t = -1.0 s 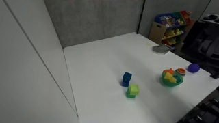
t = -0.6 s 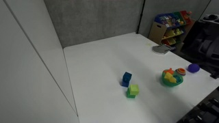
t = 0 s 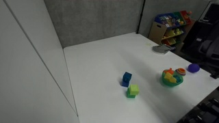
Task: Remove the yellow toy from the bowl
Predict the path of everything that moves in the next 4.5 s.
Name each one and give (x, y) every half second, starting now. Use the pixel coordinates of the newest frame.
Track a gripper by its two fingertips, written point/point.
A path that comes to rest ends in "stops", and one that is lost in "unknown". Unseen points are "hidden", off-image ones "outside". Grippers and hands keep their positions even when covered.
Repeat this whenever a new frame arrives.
yellow toy: (170, 78) (170, 78) (170, 78) (170, 78) (170, 78) (170, 77) (169, 78) (167, 82) (165, 86) (164, 87)
gripper: (204, 41)/(197, 46) (195, 56)/(186, 60) (188, 66)/(178, 71) (182, 74)/(173, 79) (178, 77)/(171, 81) (175, 77)/(171, 79) (171, 72)/(167, 74) (166, 68)/(160, 72) (172, 55)/(163, 61) (177, 43)/(168, 48)

